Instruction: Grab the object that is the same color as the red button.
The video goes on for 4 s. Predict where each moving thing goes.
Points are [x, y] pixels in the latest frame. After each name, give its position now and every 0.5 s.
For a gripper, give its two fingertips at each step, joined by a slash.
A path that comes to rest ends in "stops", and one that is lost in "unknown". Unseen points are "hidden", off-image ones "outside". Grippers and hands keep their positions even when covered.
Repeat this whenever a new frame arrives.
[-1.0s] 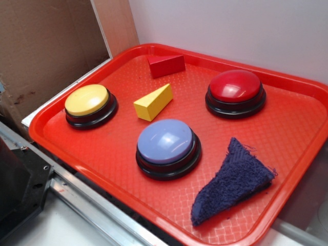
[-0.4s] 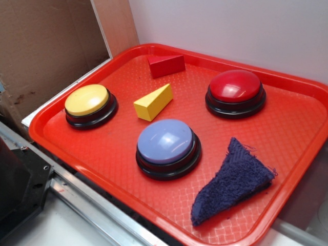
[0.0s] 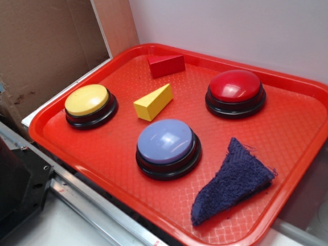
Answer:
robot's right gripper: outside outside outside/[129, 9] [132, 9]/[140, 25] [132, 10]/[140, 27] [140, 32]/[149, 50] [155, 55]/[164, 72] [157, 74]/[163, 87] [155, 75]/[160, 86]

